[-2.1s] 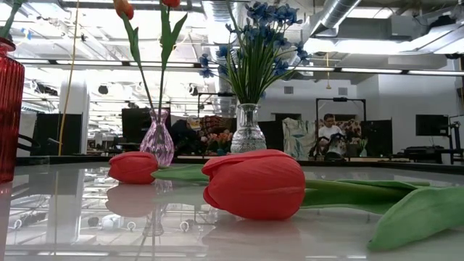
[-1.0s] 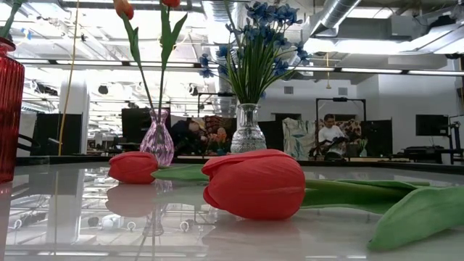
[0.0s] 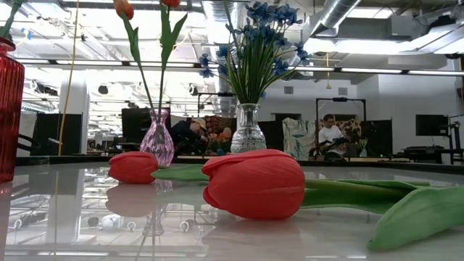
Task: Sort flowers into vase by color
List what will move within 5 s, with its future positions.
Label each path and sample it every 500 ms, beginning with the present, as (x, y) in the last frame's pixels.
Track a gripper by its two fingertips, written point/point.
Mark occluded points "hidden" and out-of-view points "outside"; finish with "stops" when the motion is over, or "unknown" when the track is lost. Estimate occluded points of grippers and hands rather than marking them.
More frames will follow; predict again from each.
orange tulip: (231, 22) (210, 22) (188, 22) (167, 22) (170, 28) (171, 34) (169, 35) (173, 35) (175, 36) (177, 34) (182, 35)
robot's left gripper: outside outside outside outside outside outside (179, 9)/(179, 9) (185, 19)/(185, 19) (187, 19)/(187, 19) stops

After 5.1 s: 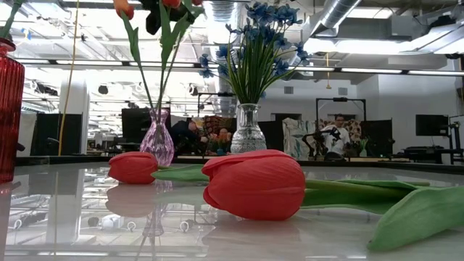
orange tulip: (183, 36) (188, 40) (188, 40) (187, 43) (188, 62) stops
robot's left gripper: (193, 21)/(193, 21) (196, 32)/(196, 32) (195, 32)/(195, 32) (192, 31)/(193, 27) (176, 25)/(177, 18) outside outside outside outside stops
robot's right gripper: outside outside outside outside outside outside outside (246, 59)/(241, 70) (253, 142)/(247, 142) (252, 170)/(247, 166) (250, 193)/(248, 189)

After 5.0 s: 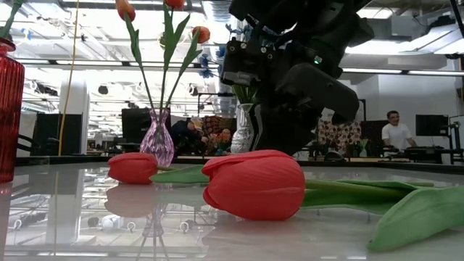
red tulip: (196, 174) (226, 115) (255, 55) (297, 51) (316, 64) (266, 54) (217, 44) (187, 38) stops
robot's right gripper: (250, 193)/(248, 189) (253, 163)/(252, 163) (273, 69)/(273, 70) (274, 36)/(273, 38) (264, 9)/(264, 12) outside outside outside outside outside outside

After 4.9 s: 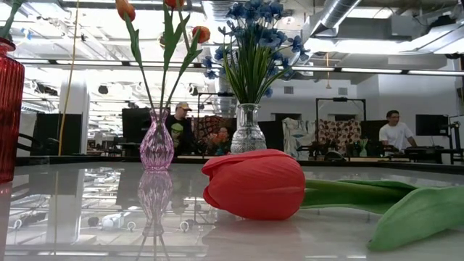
red tulip: (187, 38) (188, 37) (186, 27) (171, 15) hidden hidden hidden (2, 9) (4, 13) (6, 15) (7, 17)

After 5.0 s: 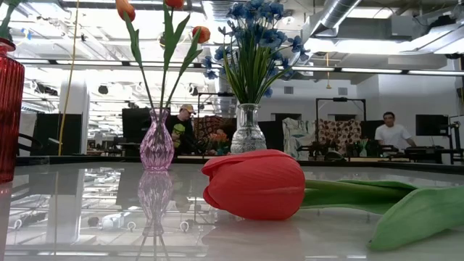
red tulip: (330, 197) (330, 197) (330, 197) (330, 197) (330, 197) (330, 197) (330, 197) (328, 195) (323, 188) (287, 106) (279, 48)
robot's right gripper: outside outside outside outside outside (364, 2)/(346, 29) outside/(444, 63) outside outside outside (260, 26)/(259, 26)

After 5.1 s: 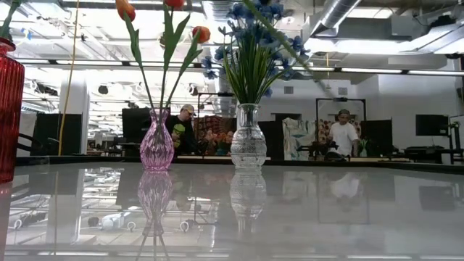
red tulip: (279, 38) hidden hidden hidden (13, 13) (11, 13) (10, 14) (11, 15) (11, 17) stops

